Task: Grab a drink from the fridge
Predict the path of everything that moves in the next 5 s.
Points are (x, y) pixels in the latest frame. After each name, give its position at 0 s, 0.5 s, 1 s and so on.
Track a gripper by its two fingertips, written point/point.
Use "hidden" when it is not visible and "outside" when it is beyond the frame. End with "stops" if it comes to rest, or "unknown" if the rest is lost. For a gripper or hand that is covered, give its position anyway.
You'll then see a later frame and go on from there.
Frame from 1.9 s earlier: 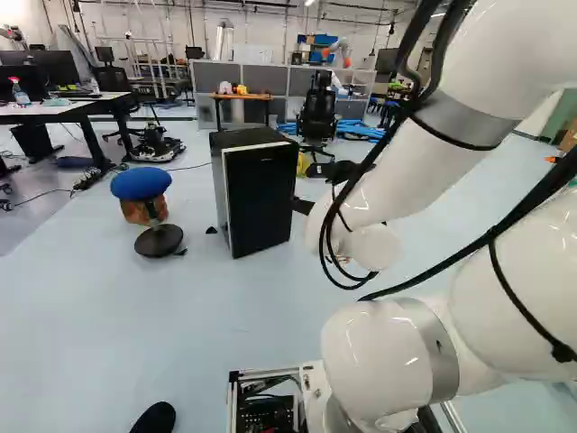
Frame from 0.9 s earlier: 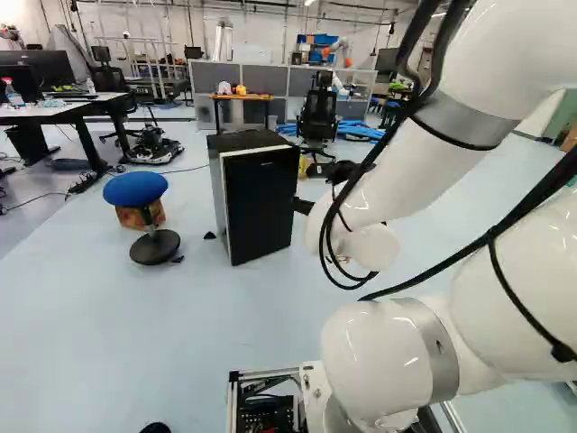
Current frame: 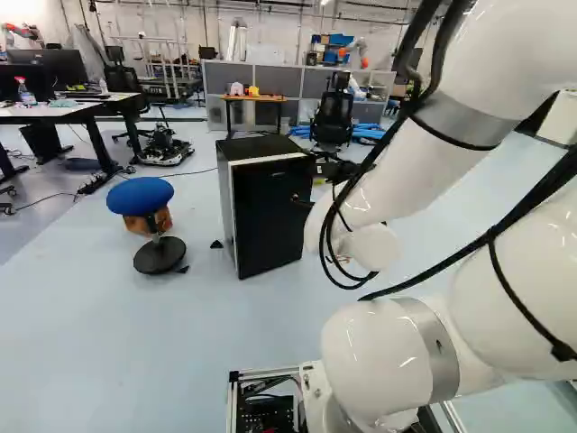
black mini fridge door: (271, 214) (286, 219) (301, 224) (319, 229) (331, 234) (334, 237) stops
robot's right gripper: (295, 196)/(335, 196) (295, 196)/(335, 196) (295, 196)/(335, 196) (295, 196)/(335, 196) (295, 196)/(335, 196) (295, 196)/(335, 196) (294, 195)/(333, 195) (294, 191)/(333, 194) (292, 193)/(330, 199) (288, 198)/(325, 206) (285, 197)/(321, 205)

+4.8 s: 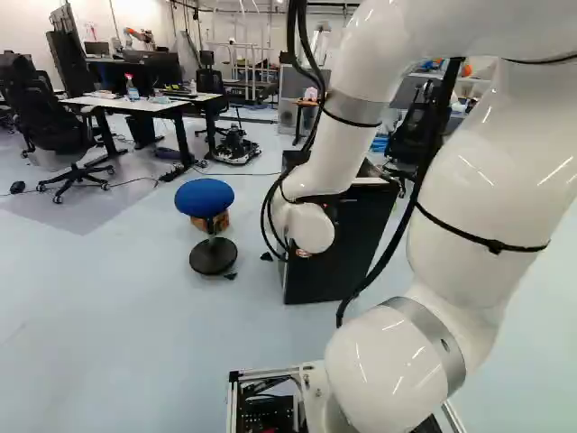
black mini fridge door: (334, 238) (334, 238) (334, 238) (334, 238) (334, 238) (334, 238) (334, 238) (334, 238) (337, 240) (340, 248) (342, 255)
robot's right gripper: (286, 198)/(322, 206) (286, 196)/(322, 204) (290, 194)/(324, 203) (293, 192)/(326, 201) (293, 189)/(325, 199) (295, 188)/(327, 199) (296, 187)/(328, 199) (298, 187)/(329, 199) (304, 190)/(335, 204) (310, 196)/(342, 212) (318, 204)/(351, 221)

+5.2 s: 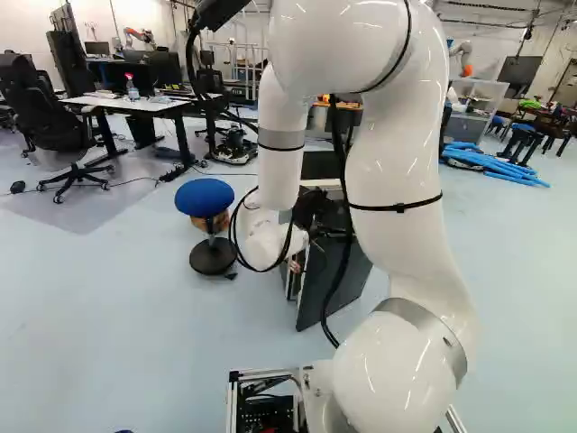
black mini fridge door: (343, 258) (349, 267) (356, 273) (363, 279) (372, 283) (383, 286) (395, 287) (407, 286) (416, 282) (424, 278) (429, 275)
robot's right gripper: (323, 208)/(356, 226) (336, 218)/(372, 239) (352, 226)/(388, 252) (372, 233)/(404, 266) (392, 241)/(417, 281) (411, 250)/(423, 294) (425, 249)/(428, 291) (440, 246)/(433, 285) (451, 246)/(437, 281) (460, 245)/(441, 277) (469, 245)/(446, 274)

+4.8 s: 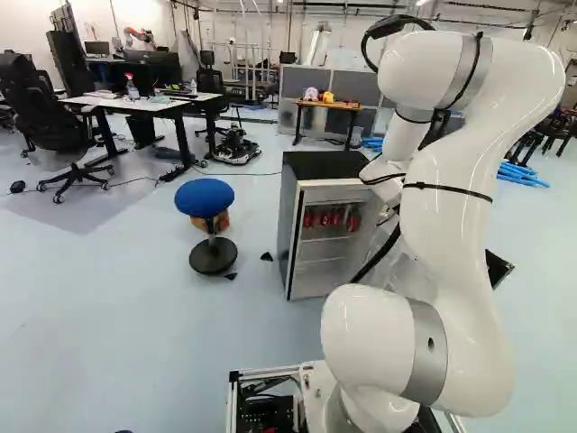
robot's right gripper: (466, 245)/(444, 275) (468, 245)/(445, 275) (469, 243)/(457, 279) (463, 233)/(471, 273) (444, 222)/(469, 261) (420, 213)/(455, 247) (389, 205)/(428, 231) (360, 202)/(398, 219) (337, 203)/(373, 214) (326, 206)/(359, 212) (323, 210)/(355, 214)

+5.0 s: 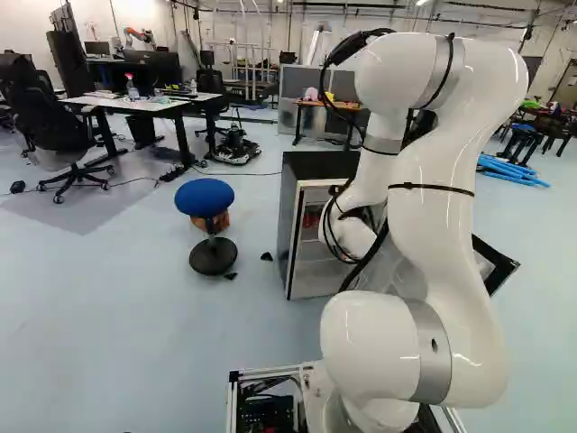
robot's right gripper: (323, 210)/(355, 214) (321, 216)/(351, 219) (314, 223)/(343, 223) (314, 229)/(342, 230) (314, 235)/(341, 236) (314, 239)/(341, 241) (314, 239)/(341, 241) (315, 232)/(341, 233) (315, 232)/(340, 233) stops

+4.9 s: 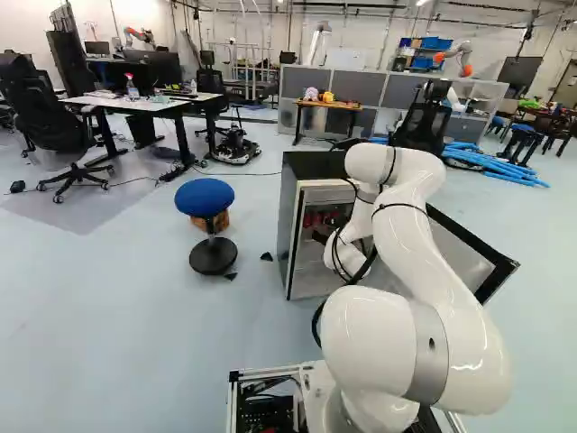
robot's right gripper: (314, 229)/(339, 230) (313, 227)/(338, 227) (312, 226)/(336, 226) (310, 224)/(334, 224) (311, 224)/(332, 223) (312, 224)/(331, 223) (313, 223)/(329, 223) (314, 223)/(327, 223) stops

